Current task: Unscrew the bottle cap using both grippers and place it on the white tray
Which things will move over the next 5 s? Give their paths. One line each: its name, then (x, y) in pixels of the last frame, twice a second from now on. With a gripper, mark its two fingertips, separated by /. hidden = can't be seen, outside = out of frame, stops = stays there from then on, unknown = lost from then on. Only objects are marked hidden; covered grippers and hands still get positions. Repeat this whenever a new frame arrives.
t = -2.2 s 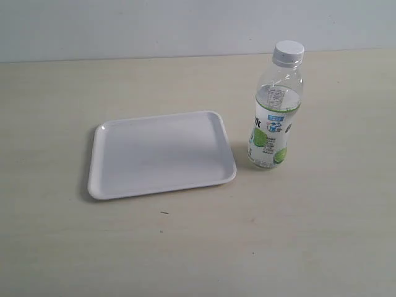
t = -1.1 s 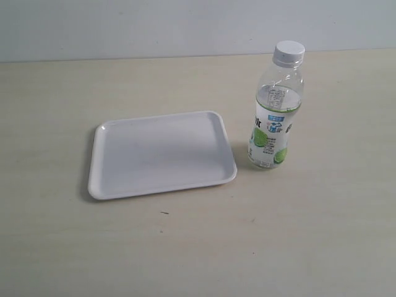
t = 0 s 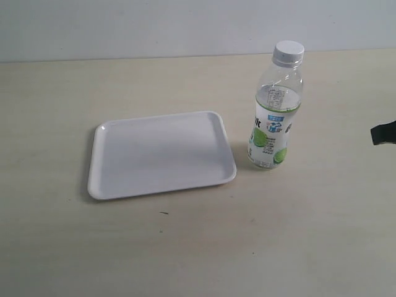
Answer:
robot's right gripper: outside (395, 143)/outside (304, 154)/(344, 138) (274, 163)/(313, 141) (256, 150)/(296, 126) (251, 144)/(290, 122) (251, 143)/(290, 122) (253, 126)/(296, 109) (253, 126)/(295, 109) (254, 129)/(296, 114) (252, 126)/(290, 111)

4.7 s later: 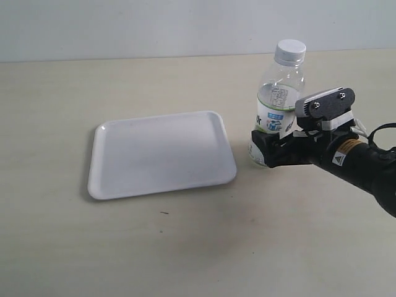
clear plastic bottle with lime label: (278, 108) (278, 106) (282, 104) (289, 100) (299, 93) (295, 89) (293, 87) (288, 93) (281, 99) (266, 105) (261, 107)
white bottle cap: (290, 50) (290, 49) (295, 46) (303, 39) (304, 25) (298, 21) (296, 19) (290, 28) (281, 35) (258, 47) (247, 53)
robot's left gripper: outside outside outside outside outside outside outside outside outside (70, 18)/(70, 19) (212, 10)/(214, 35)
robot's right gripper: (253, 135)/(295, 119) (249, 119)/(288, 104) (256, 120)/(282, 110) (257, 117)/(283, 109) (272, 114)/(300, 102) (268, 114)/(295, 101) (267, 109)/(295, 96) (262, 111)/(288, 97) (259, 122)/(284, 108) (250, 131)/(272, 113) (246, 134)/(264, 112)

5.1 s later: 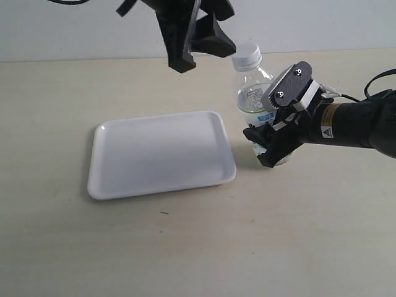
white bottle cap: (246, 54) (238, 62) (238, 63) (237, 63) (237, 63) (238, 62) (238, 62) (238, 63) (238, 64) (233, 67) (235, 66)
robot's left gripper: (228, 9)/(229, 48) (230, 38)/(242, 68) (214, 36)/(235, 57) (217, 38)/(231, 65) (240, 42)/(242, 75) (238, 40)/(245, 70) (239, 46)/(248, 73) (236, 51)/(243, 75) (232, 56)/(247, 73) (228, 67)/(252, 70) (229, 65)/(258, 67)

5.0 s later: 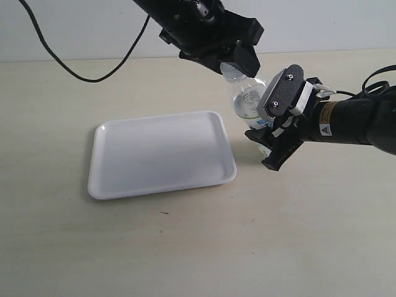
robot's left gripper: (229, 65)/(258, 67) (231, 57)/(259, 75) (239, 44)/(243, 83) (220, 35)/(222, 75) (233, 31)/(234, 72) (235, 40)/(235, 71) (235, 31)/(236, 68) (235, 38)/(238, 72) (239, 41)/(241, 67) (239, 43)/(244, 67) (232, 52)/(251, 60)

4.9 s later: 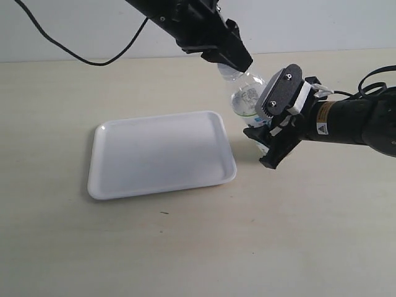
robot's left gripper: (232, 51)/(250, 62) (233, 47)/(252, 58) (237, 31)/(250, 56) (222, 28)/(226, 62) (233, 35)/(231, 71) (234, 40)/(229, 75) (237, 44)/(233, 79) (237, 49)/(233, 76) (235, 50)/(235, 76) (231, 55)/(247, 68) (231, 54)/(249, 63)

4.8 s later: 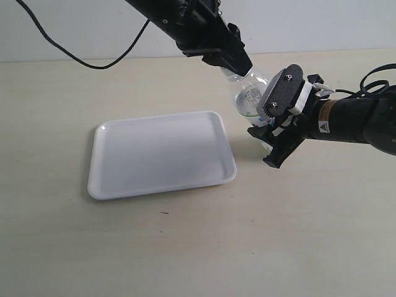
clear plastic bottle with lime label: (259, 109) (258, 109) (258, 110) (258, 108) (259, 107) (260, 106) (260, 105) (260, 105) (262, 103) (265, 99) (266, 97)
white bottle cap: (235, 63) (230, 57) (226, 51) (199, 76) (171, 102) (168, 136) (168, 152) (169, 157) stops
robot's left gripper: (233, 55)/(251, 66) (229, 53)/(247, 61) (224, 42)/(240, 52) (179, 60)/(183, 82) (176, 95)/(175, 116) (177, 130)/(179, 150) (176, 146)/(177, 165) (176, 147)/(177, 166) (171, 137)/(175, 165) (152, 137)/(152, 138) (142, 74)/(142, 74)
robot's right gripper: (251, 135)/(265, 109) (251, 135)/(265, 109) (251, 135)/(266, 109) (251, 135)/(266, 109) (252, 133)/(267, 108) (253, 132)/(269, 107) (253, 132)/(269, 107) (253, 132)/(269, 107) (253, 132)/(269, 107) (252, 124)/(272, 105) (245, 121)/(267, 105)

